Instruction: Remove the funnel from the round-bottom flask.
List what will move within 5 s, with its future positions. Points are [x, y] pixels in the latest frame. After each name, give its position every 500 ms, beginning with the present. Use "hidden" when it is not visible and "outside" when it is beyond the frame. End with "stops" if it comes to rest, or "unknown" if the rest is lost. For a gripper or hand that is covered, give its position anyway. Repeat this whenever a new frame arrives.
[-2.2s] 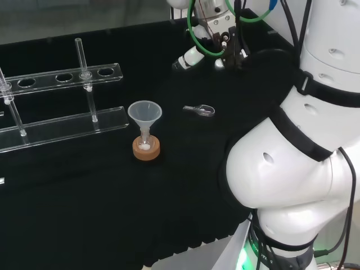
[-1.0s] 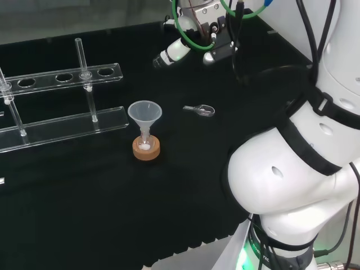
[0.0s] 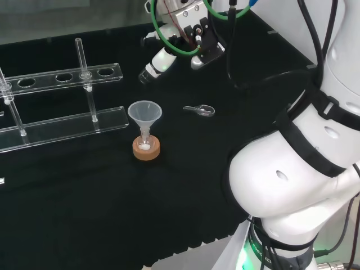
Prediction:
robot's hand: [144, 61] [139, 65] [135, 64] [132, 68] [129, 74] [118, 80] [131, 90] [132, 97] [135, 103] [136, 107] [136, 112]

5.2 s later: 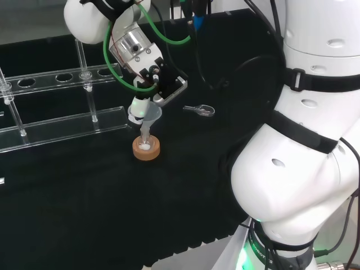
robot's hand: [136, 113] [138, 114] [137, 116] [137, 117] [144, 117] [145, 118] [145, 117] [146, 119] stops

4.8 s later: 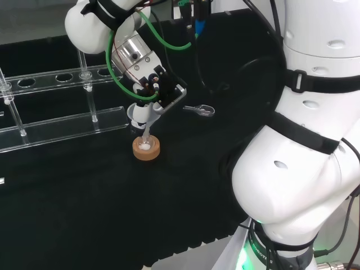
translucent plastic funnel: [145, 116] [145, 116] [145, 115] [145, 114] [144, 113] [144, 110] [144, 107] [143, 104] [142, 100] [142, 93] [143, 87]
robot's hand: [149, 121] [149, 121] [149, 120] [149, 118] [148, 117] [148, 114] [148, 111] [148, 107] [146, 103] [146, 100] [148, 96]

